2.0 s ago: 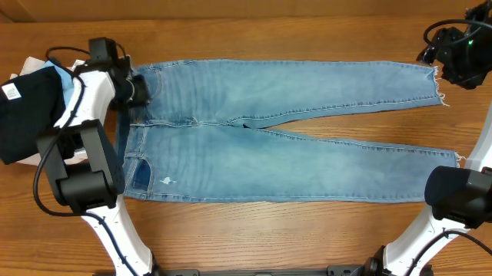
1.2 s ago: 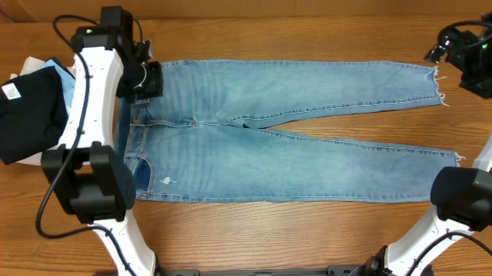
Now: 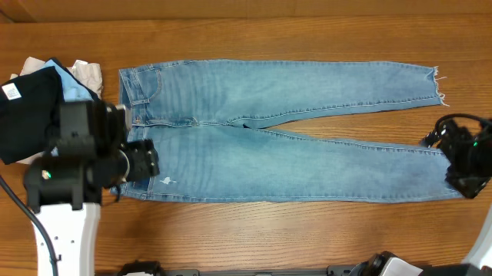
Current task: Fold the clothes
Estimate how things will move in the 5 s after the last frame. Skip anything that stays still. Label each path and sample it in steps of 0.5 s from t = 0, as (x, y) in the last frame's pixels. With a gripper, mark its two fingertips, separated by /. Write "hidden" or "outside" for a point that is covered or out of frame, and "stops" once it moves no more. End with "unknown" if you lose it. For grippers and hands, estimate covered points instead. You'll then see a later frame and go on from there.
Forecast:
robot's left gripper: (126, 165)/(157, 157) (141, 200)/(164, 182) (120, 205)/(135, 185) (123, 204)/(136, 186) (129, 193)/(132, 189) (130, 196)/(131, 194) (124, 188)/(125, 186) (125, 190)/(126, 189) (126, 193)/(127, 191) (118, 187)/(120, 185) (113, 190)/(115, 189)
robot's right gripper: (418, 145)/(446, 179) (411, 167)/(430, 202) (413, 168)/(433, 203) (413, 168)/(434, 203) (414, 168)/(434, 203) (415, 168)/(436, 203) (436, 172)/(449, 209) (436, 176)/(447, 212) (445, 191)/(446, 195) (457, 181)/(457, 181) (488, 161)/(488, 161)

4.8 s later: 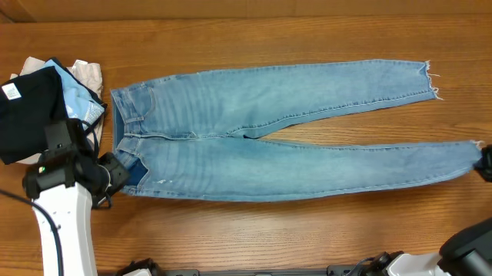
blue jeans: (266, 135) (266, 148) (264, 142) (259, 133) (254, 126) (250, 123) (250, 123) (250, 122) (251, 121) stops
robot's left gripper: (115, 184)/(117, 183) (112, 199)/(114, 197) (102, 175)/(104, 173) (98, 147)/(99, 145) (96, 129)/(97, 127) (98, 125)/(99, 123) (100, 127)/(101, 125) (99, 125)/(101, 123) (99, 123)/(101, 121) (88, 122)/(102, 105) (115, 144)/(128, 131)
robot's right gripper: (477, 166)/(477, 166) (490, 162)/(490, 162) (477, 142)/(478, 143) (464, 121)/(464, 122) (448, 102)/(449, 103) (438, 84)/(440, 85) (438, 78)/(439, 79) (431, 83)/(432, 84) (425, 78)/(426, 79) (413, 58)/(433, 75) (411, 69)/(434, 82)

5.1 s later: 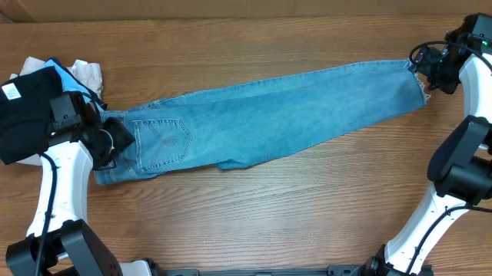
blue jeans: (254, 120) (254, 120) (254, 120) (260, 124) (280, 137) (292, 143) stops
robot's left gripper: (117, 150)/(131, 137) (118, 156)/(133, 143) (123, 156)/(138, 144) (123, 157)/(139, 145) (122, 156)/(139, 144) (119, 148)/(137, 137) (137, 135)/(151, 129) (151, 136)/(165, 130) stops
robot's right gripper: (410, 68)/(434, 82) (411, 63)/(436, 76) (400, 79)/(423, 89) (418, 99)/(418, 99) (457, 149)/(457, 149) (465, 158)/(466, 158) (460, 152)/(467, 158) (463, 139)/(473, 150) (462, 110)/(478, 126) (457, 121)/(472, 134) (453, 131)/(466, 144)

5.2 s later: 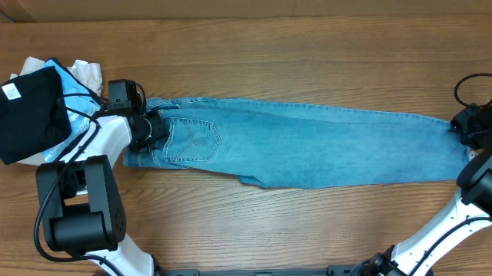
blue jeans: (292, 143) (292, 143) (293, 143) (296, 142) (298, 140) (299, 136) stops
robot's right gripper: (453, 132)/(465, 143) (454, 138)/(458, 142) (457, 142)/(458, 142) (478, 138)/(478, 138) (481, 128)/(481, 128) outside outside outside (478, 133)/outside (464, 136)/(478, 159) (463, 139)/(465, 142)

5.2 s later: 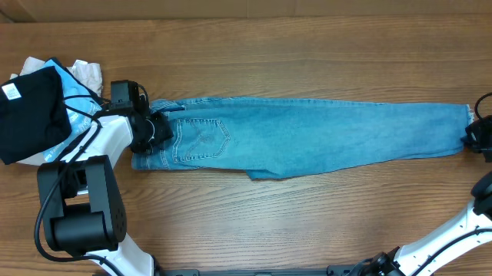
blue jeans: (299, 135) (294, 133) (277, 133) (267, 134) (260, 136) (258, 137) (256, 138) (256, 139) (250, 138) (221, 132) (192, 127)
robot's left gripper: (156, 140)/(170, 132) (155, 141)/(169, 133) (155, 141)/(170, 132) (155, 141)/(170, 132) (155, 141)/(170, 133) (154, 142)/(171, 133) (141, 139)/(173, 126) (121, 133)/(156, 120) (135, 150)/(166, 138) (156, 141)/(157, 140) (145, 145)/(146, 144)
robot's right gripper: (463, 140)/(463, 140) (469, 102)/(470, 102) (371, 93)/(371, 93) (321, 104)/(321, 105) (297, 115)/(303, 115) (294, 116)/(315, 116) (341, 108)/(363, 112) stops

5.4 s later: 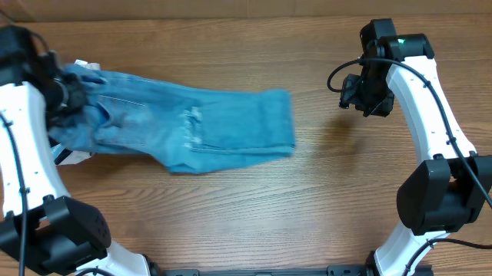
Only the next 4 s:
blue jeans: (169, 123) (181, 115) (218, 106) (227, 103) (222, 102) (215, 97) (208, 93) (208, 89) (219, 90)
robot's left gripper: (76, 108)/(78, 107) (114, 92)/(116, 91) (173, 72)/(175, 71) (169, 73)/(171, 72) (161, 69)/(163, 68) (129, 60)/(131, 58) (125, 53)/(127, 52) (168, 48)/(170, 47) (198, 52)/(201, 51)
robot's right gripper: (344, 109)/(366, 113) (344, 110)/(367, 115) (344, 111)/(366, 115) (335, 90)/(353, 93) (310, 90)/(324, 91) (302, 115)/(313, 114) (274, 127)/(286, 125) stops

